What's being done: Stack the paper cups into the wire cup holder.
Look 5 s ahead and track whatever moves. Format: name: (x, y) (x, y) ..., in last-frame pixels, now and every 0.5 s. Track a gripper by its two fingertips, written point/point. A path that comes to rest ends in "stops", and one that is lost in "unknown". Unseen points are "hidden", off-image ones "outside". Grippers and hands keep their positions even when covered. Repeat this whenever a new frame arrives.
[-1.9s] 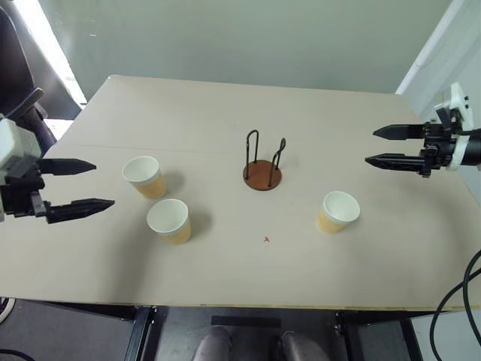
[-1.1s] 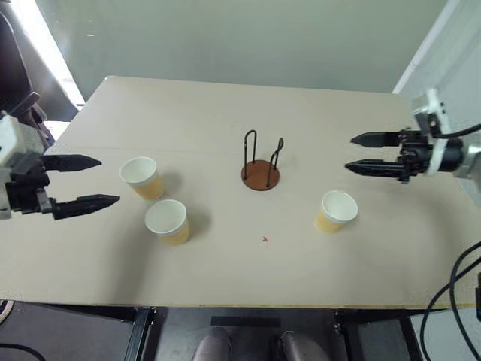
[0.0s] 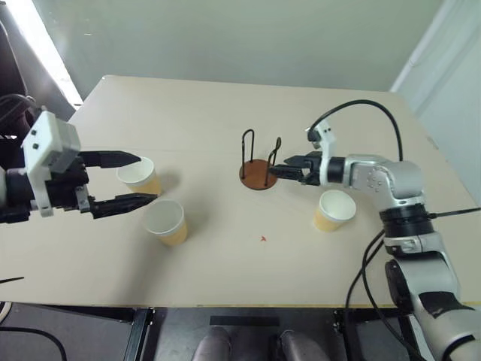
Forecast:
wire cup holder with wooden base: (263, 163) (263, 163) (265, 172) (267, 237) (265, 239) stops
yellow and white paper cup: (337, 211) (337, 211) (337, 211) hidden (337, 211) (337, 211) (337, 211) (328, 201) (304, 176) (279, 185) (271, 216)
left gripper: (141, 159)/(158, 196) (136, 162)/(154, 199) (134, 160)/(153, 196) (185, 191)/(187, 235) (191, 201)/(190, 244) (198, 202)/(196, 244) (206, 205)/(202, 247) (203, 208)/(202, 249) (200, 206)/(200, 247) (198, 209)/(199, 250) (196, 209)/(197, 251)
right gripper: (283, 161)/(268, 170) (269, 156)/(254, 164) (269, 166)/(265, 169) (277, 231)/(276, 236) (278, 236)/(280, 246) (305, 218)/(310, 248) (323, 206)/(327, 244) (320, 197)/(321, 227) (311, 172)/(308, 193) (293, 177)/(290, 194) (279, 192)/(286, 215)

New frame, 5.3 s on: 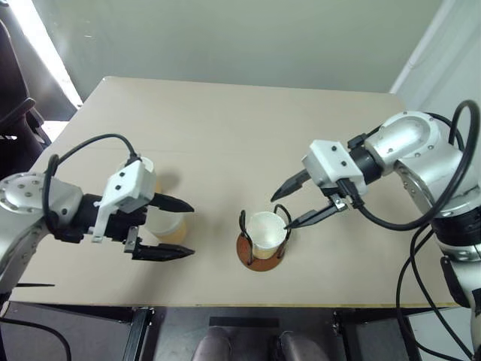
yellow and white paper cup: (169, 221) (168, 222) (167, 224) (165, 226) (200, 213) (242, 201) (269, 199) (272, 215) (271, 229) (267, 229) (267, 229)
yellow and white paper cup: (144, 178) (141, 178) (138, 178) (135, 179) (138, 180) (141, 181) (143, 181) (143, 181) (139, 183) (133, 185) (133, 185)
left gripper: (195, 210)/(195, 251) (183, 213)/(185, 245) (175, 221)/(178, 242) (167, 229)/(171, 239) (197, 215)/(202, 226) (235, 201)/(240, 215) (260, 199)/(263, 214) (266, 213)/(260, 227) (264, 175)/(252, 203) (213, 120)/(212, 160) (141, 148)/(148, 182)
right gripper: (271, 200)/(284, 228) (291, 179)/(309, 220) (318, 161)/(335, 206) (345, 142)/(361, 193) (353, 156)/(366, 208) (362, 172)/(371, 225) (369, 181)/(375, 235) (370, 179)/(375, 232) (365, 161)/(369, 215) (336, 126)/(334, 174) (297, 111)/(288, 146)

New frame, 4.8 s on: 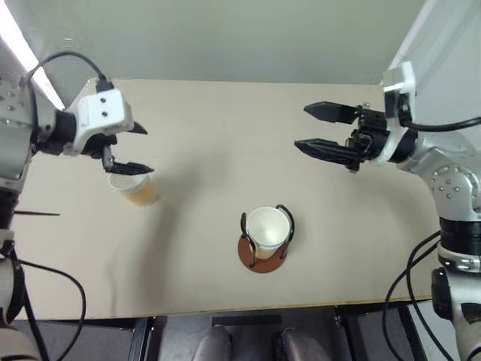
yellow and white paper cup: (133, 185) (131, 185) (129, 186) (134, 177) (142, 163) (208, 169) (257, 199) (268, 212) (273, 226) (268, 225) (268, 225)
left gripper: (148, 133)/(155, 170) (135, 155)/(143, 188) (125, 166)/(134, 198) (133, 169)/(140, 192) (147, 169)/(152, 176) (205, 173)/(209, 182) (248, 202)/(248, 213) (262, 207)/(256, 223) (289, 189)/(256, 229) (185, 129)/(194, 161) (56, 164)/(50, 181)
right gripper: (304, 109)/(294, 143) (288, 119)/(278, 153) (272, 131)/(260, 167) (271, 140)/(264, 176) (277, 149)/(274, 188) (316, 159)/(320, 204) (348, 159)/(349, 205) (354, 157)/(354, 203) (354, 155)/(353, 202) (346, 126)/(338, 159) (394, 144)/(386, 143)

